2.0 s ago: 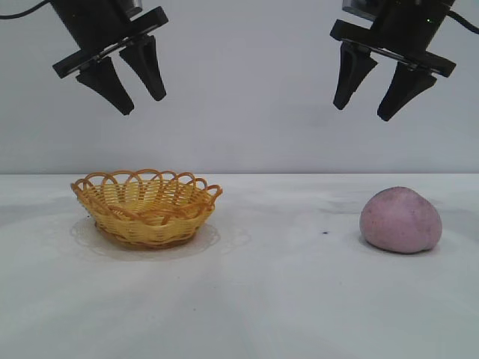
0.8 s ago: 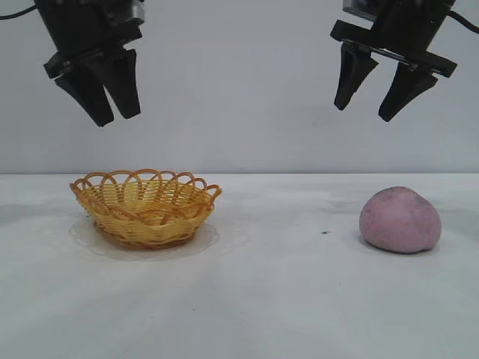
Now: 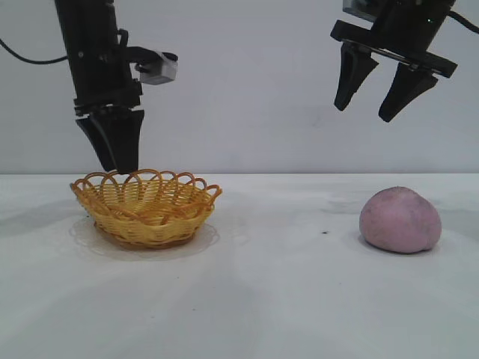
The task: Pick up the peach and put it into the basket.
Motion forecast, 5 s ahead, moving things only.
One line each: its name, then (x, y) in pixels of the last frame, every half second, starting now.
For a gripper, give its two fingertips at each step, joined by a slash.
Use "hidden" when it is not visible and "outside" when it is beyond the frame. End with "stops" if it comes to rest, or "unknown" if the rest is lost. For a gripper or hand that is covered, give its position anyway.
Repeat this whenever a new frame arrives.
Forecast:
yellow wicker basket: (147, 209) (149, 187) (179, 182) (204, 151) (231, 182) (225, 210) stops
left gripper: (111, 170)/(127, 172) (120, 190)/(130, 187) (128, 164)/(137, 161) (131, 141)/(142, 135) (146, 182)/(159, 174) (138, 210)/(158, 199) (121, 208)/(162, 190) (81, 182)/(140, 164) (17, 158)/(70, 157) outside outside

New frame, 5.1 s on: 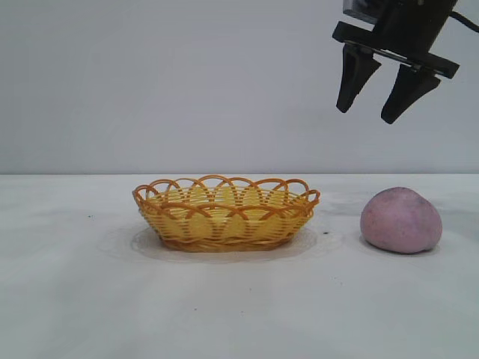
right gripper: (341, 110)/(387, 121) (342, 111)/(387, 121) (342, 111)/(387, 121) (342, 111)/(388, 122) (345, 104)/(391, 116) (365, 72)/(410, 83) (370, 72)/(416, 87) (380, 123)/(432, 135) (369, 161)/(419, 162) (369, 195)/(406, 193) (382, 212)/(404, 207)

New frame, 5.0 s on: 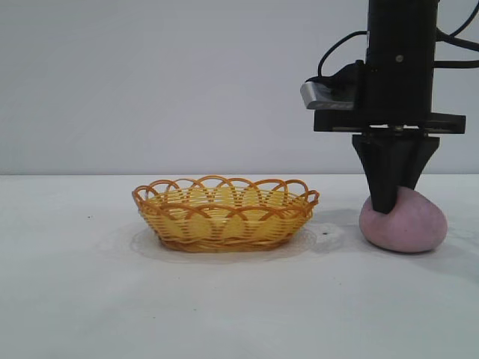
pink peach: (403, 220) (403, 151) (318, 102) (248, 156) (232, 186) (220, 202) (218, 206) stops
right gripper: (382, 212)/(404, 207) (389, 138)/(409, 135) (306, 87)/(325, 85) (238, 140)/(256, 140) (224, 168)/(243, 167) (213, 164)/(243, 166) (257, 135)/(309, 138) (376, 128)/(427, 126) (434, 105)/(478, 106) (441, 61)/(478, 65) outside

